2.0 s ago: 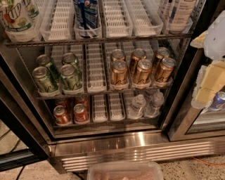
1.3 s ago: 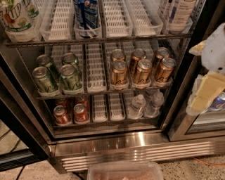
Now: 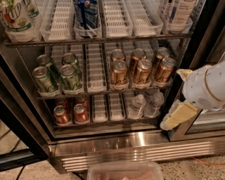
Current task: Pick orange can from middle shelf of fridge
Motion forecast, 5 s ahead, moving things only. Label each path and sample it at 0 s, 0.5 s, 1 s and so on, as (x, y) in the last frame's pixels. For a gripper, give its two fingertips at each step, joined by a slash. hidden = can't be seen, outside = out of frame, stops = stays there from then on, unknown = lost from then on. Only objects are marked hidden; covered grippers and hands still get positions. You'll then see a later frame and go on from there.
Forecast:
robot gripper with yellow fingers: (163, 127)/(178, 71) (153, 123)/(174, 73) (147, 115)/(175, 71) (141, 112)/(172, 71) (139, 112)/(173, 74) (136, 112)/(174, 77) (131, 109)/(174, 80) (132, 106)/(171, 80) (134, 103)/(167, 81) (136, 99)/(163, 83) (136, 98)/(161, 82)

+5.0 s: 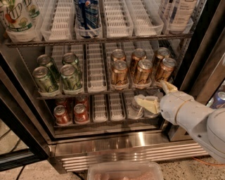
robot gripper with yellow fingers: (136, 98)/(161, 82) (133, 96)/(159, 80) (133, 95)/(160, 78) (133, 94)/(159, 78) (135, 92)/(160, 76) (136, 90)/(162, 74) (136, 88)/(160, 73) (136, 87)/(159, 73) (136, 87)/(158, 72) (136, 86)/(157, 72) (134, 85)/(156, 71)

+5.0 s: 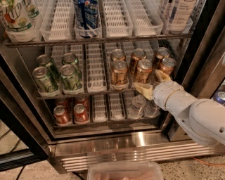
orange soda can: (142, 73) (142, 73) (142, 73) (142, 73) (141, 73) (141, 73) (142, 73) (145, 71) (148, 70) (149, 81) (147, 89)
orange soda can: (137, 62) (137, 62) (137, 62) (137, 62) (137, 62) (137, 62) (137, 62) (137, 63) (139, 65) (140, 71) (141, 73)
robot gripper with yellow fingers: (134, 85)/(156, 71) (133, 83)/(154, 69) (130, 80)/(153, 66) (131, 79)/(152, 67) (131, 77)/(151, 67) (131, 77)/(151, 67) (132, 77)/(152, 66) (135, 75)/(155, 63) (137, 75)/(157, 62) (140, 86)/(159, 70) (139, 97)/(156, 78)

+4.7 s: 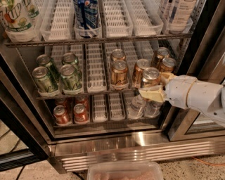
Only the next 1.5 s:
orange soda can: (148, 85) (147, 92) (146, 95) (145, 97)
robot gripper with yellow fingers: (139, 91)/(158, 74) (138, 99)/(156, 80) (137, 105)/(154, 82) (135, 109)/(154, 83)

